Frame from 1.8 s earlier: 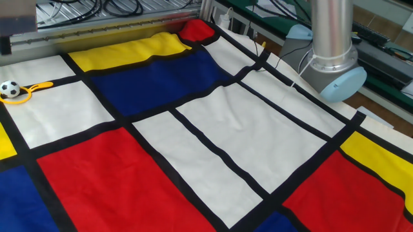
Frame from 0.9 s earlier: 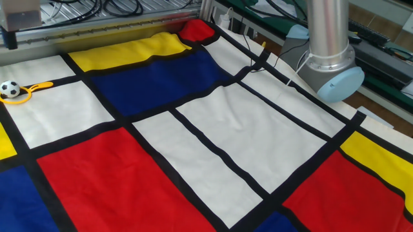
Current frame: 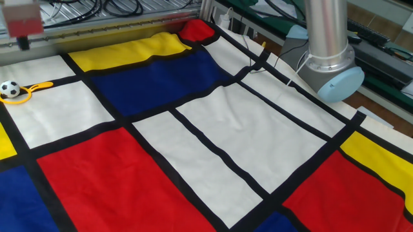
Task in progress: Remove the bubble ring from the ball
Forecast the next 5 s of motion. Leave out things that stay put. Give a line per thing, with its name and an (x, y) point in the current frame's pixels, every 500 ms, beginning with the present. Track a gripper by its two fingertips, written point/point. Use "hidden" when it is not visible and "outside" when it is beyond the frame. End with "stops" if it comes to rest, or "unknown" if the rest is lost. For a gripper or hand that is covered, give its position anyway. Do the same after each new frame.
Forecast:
gripper: (23, 47)/(22, 45) (23, 62)/(22, 60) (28, 61)/(27, 58) (23, 62)/(22, 59) (33, 63)/(33, 61) (35, 66)/(34, 64) (40, 75)/(36, 69) (40, 77)/(36, 71) (40, 87)/(32, 76) stops

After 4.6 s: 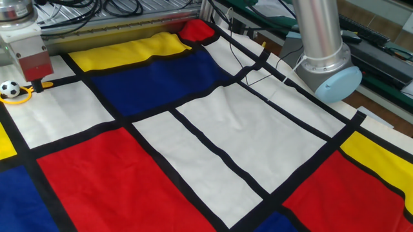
gripper: (39, 88)/(31, 77) (38, 89)/(30, 78) (37, 91)/(28, 81) (34, 89)/(29, 84) (34, 88)/(30, 83) (36, 89)/(31, 84) (36, 89)/(32, 84) (35, 86)/(34, 85) (36, 86)/(35, 84) (34, 86)/(33, 84) (32, 85)/(30, 83)

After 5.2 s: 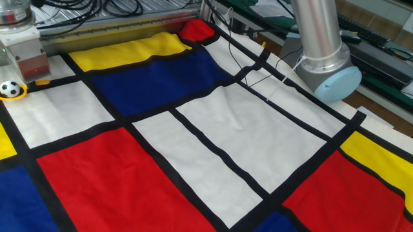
orange bubble ring: (22, 89) (22, 88) (21, 86) (21, 83) (21, 80) (20, 76) (22, 70) (28, 70) (32, 83) (32, 96) (32, 105)
gripper: (31, 84)/(30, 82) (32, 83)/(31, 81) (32, 81)/(30, 79) (31, 78)/(30, 77) (31, 75)/(30, 73) (31, 70)/(29, 68) (32, 62)/(31, 61) (44, 66)/(42, 64) (46, 82)/(45, 80) (46, 94)/(45, 92) (45, 100)/(43, 98)

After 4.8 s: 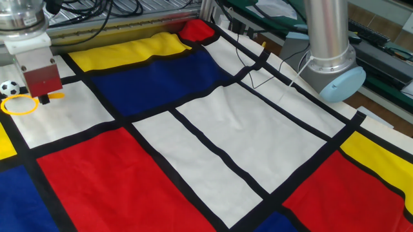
orange bubble ring: (31, 102) (33, 108) (35, 113) stops
gripper: (45, 97)/(44, 95) (45, 102)/(44, 100) (48, 103)/(44, 97) (50, 104)/(42, 92) (47, 81)/(37, 70) (43, 65)/(38, 59) (25, 67)/(18, 61) (0, 67)/outside (28, 81)/(22, 74) (59, 95)/(53, 89) (76, 92)/(74, 90)

